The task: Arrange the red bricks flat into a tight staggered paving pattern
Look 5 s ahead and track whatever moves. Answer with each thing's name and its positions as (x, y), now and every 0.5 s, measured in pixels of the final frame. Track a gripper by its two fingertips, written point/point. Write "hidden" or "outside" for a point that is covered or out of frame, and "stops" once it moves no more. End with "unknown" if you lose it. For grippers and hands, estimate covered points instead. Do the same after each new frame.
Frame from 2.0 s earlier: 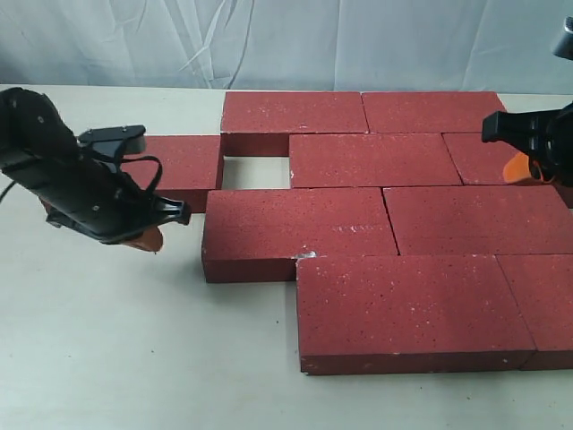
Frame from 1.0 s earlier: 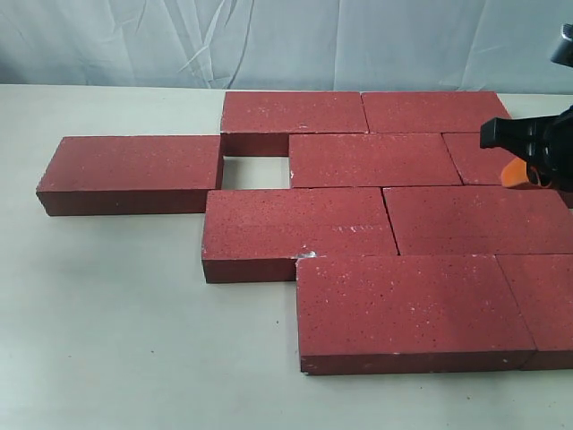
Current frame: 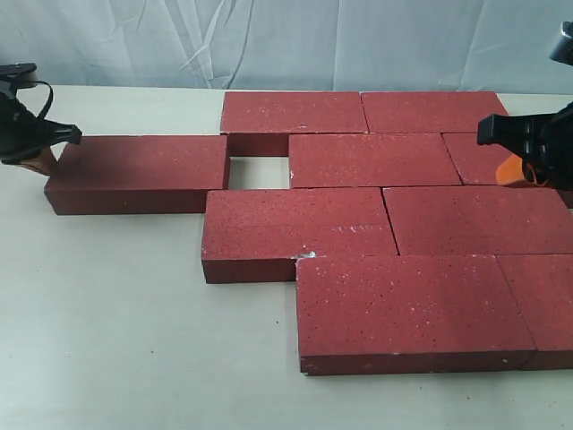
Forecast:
red brick: (140, 174) (174, 172) (195, 173) (199, 173) (203, 174) stops
robot's left gripper: (53, 170)/(53, 170) (90, 166)/(90, 166) (111, 167)/(111, 167) (120, 169)/(120, 169) (51, 137)/(51, 136) (6, 107)/(7, 107) outside outside outside outside outside
robot's right gripper: (502, 177)/(502, 177) (501, 177)/(501, 177) (497, 177)/(497, 177) (497, 177)/(497, 177) (497, 175)/(497, 175) (498, 172)/(498, 172) (493, 171)/(493, 171) (506, 174)/(506, 174) (562, 147)/(562, 147) outside outside

